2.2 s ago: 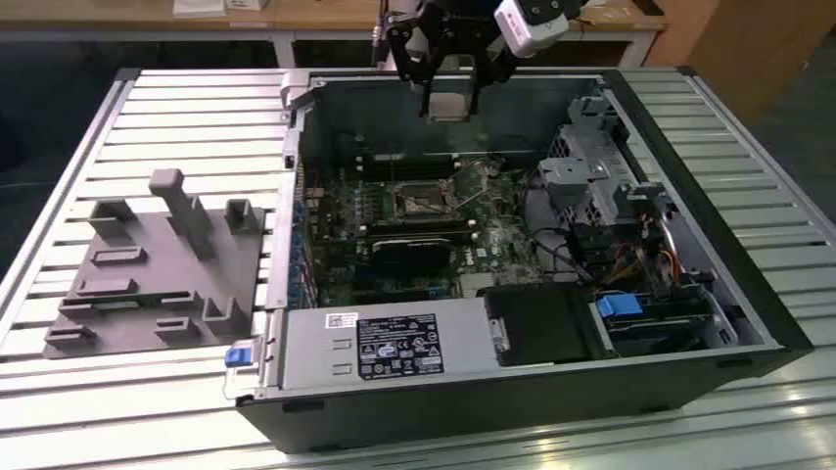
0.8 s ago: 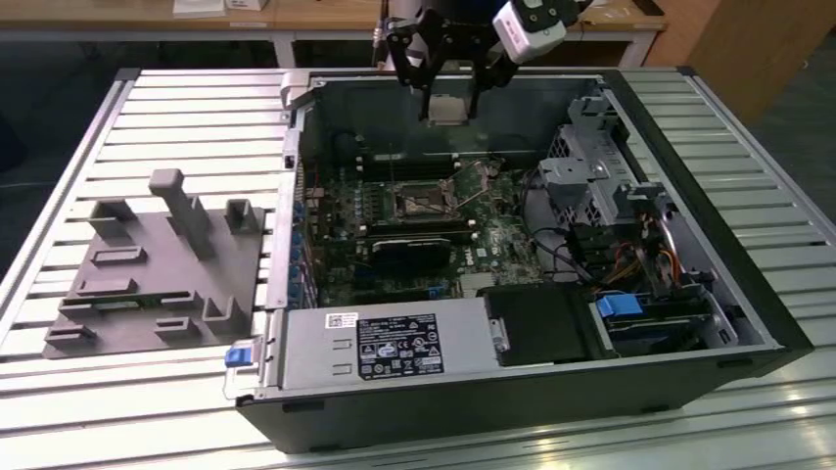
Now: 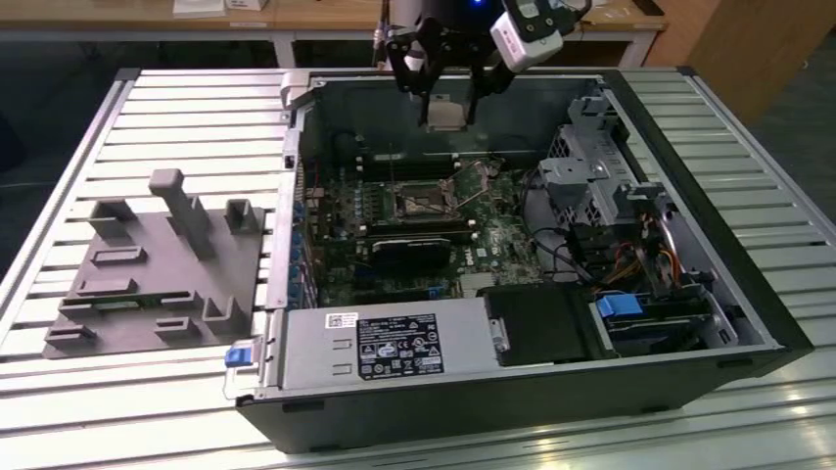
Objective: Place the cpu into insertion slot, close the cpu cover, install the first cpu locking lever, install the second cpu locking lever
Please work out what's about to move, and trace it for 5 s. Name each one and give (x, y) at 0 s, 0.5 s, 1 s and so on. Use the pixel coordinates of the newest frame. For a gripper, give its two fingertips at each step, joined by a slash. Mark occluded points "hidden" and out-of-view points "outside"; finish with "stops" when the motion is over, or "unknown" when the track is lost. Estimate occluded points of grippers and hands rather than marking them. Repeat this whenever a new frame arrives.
silver cpu chip: (445, 116) (445, 120) (444, 124) (443, 129) (443, 133) (442, 137) (442, 141) (441, 147) (440, 152) stops
gripper: (467, 118)/(428, 118) (465, 122)/(427, 122) (464, 127)/(426, 127) (463, 132)/(425, 132) (462, 136)/(425, 136) (461, 141)/(424, 140) (460, 145)/(424, 145) (460, 149)/(423, 149) (459, 154)/(423, 154) stops

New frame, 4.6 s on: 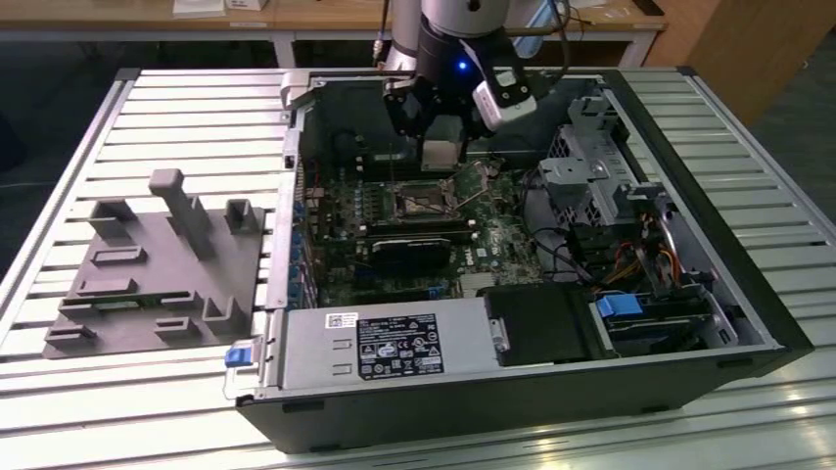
gripper: (459, 157)/(423, 156) (460, 160)/(424, 157) (461, 163)/(425, 157) (461, 165)/(427, 158) (462, 168)/(428, 158) (463, 170)/(430, 159) (463, 173)/(431, 159) (463, 175)/(433, 159) stops

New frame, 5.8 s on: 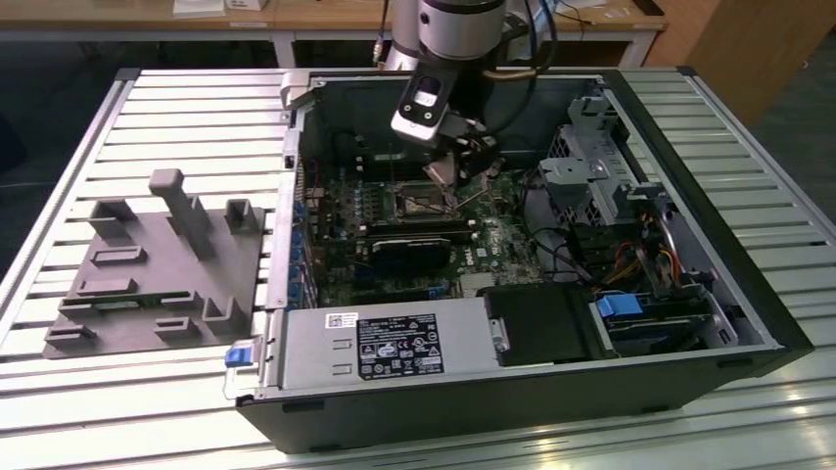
silver cpu chip: (444, 171) (444, 173) (445, 174) (445, 175) (445, 177) (444, 178) (440, 179) (438, 181) stops
gripper: (462, 184)/(442, 162) (461, 187)/(444, 164) (460, 189)/(446, 165) (459, 191)/(447, 166) (458, 193)/(449, 168) (454, 195)/(446, 169) (449, 196)/(442, 171) (447, 197)/(441, 172) stops

